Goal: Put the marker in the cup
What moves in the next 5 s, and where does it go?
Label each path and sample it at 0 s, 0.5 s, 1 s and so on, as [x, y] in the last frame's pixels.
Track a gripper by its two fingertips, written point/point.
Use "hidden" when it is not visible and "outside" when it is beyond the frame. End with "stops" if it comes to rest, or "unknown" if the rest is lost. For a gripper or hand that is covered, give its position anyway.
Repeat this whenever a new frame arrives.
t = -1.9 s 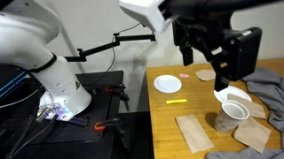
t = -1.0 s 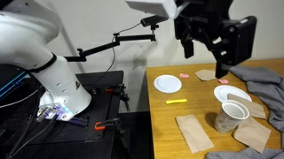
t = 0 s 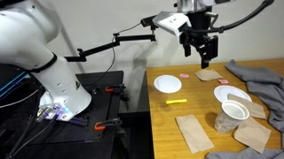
gripper: [205, 66]/[189, 56] [197, 76]/[185, 65] [188, 84]/[179, 72] [187, 91]/[181, 79] [187, 96]/[181, 84] [185, 96]/[180, 84] [184, 96]/[179, 84] [183, 99]/[177, 87] [182, 102]/[176, 91] [182, 105]/[177, 94] [181, 104]/[179, 99]

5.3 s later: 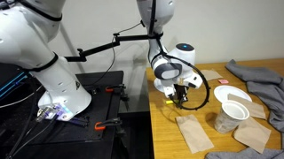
yellow marker: [176, 102] [180, 94] [191, 83] [203, 72] [208, 67] [217, 68] [234, 69] [246, 71] [257, 72] [265, 75] [261, 83]
gripper: [181, 103]/[180, 101] [184, 97]/[183, 94] [196, 83]/[194, 80] [213, 69]/[211, 67] [214, 69]/[211, 67] [224, 70]/[222, 68] [242, 70]/[240, 68] [259, 67]/[259, 66] [268, 70]/[270, 68] [272, 73]/[277, 71] [260, 81]/[267, 80]

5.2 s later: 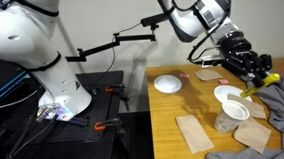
yellow marker: [260, 86] [251, 90] [245, 95] [244, 99] [245, 101] [247, 102] [244, 106] [231, 115] [229, 122] stops
gripper: [261, 86]/[268, 85] [251, 91]/[257, 90] [246, 95]/[251, 95] [247, 99]/[251, 99] [247, 100]/[251, 100] [251, 101]/[254, 100] [247, 106]/[250, 105] [241, 110]/[246, 109] [238, 105]/[251, 101] [248, 87]/[264, 82] [253, 57]/[275, 55]

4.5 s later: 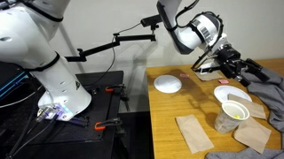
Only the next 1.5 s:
gripper: [248, 85]/[265, 81] [253, 54]/[276, 53] [258, 29]/outside unknown

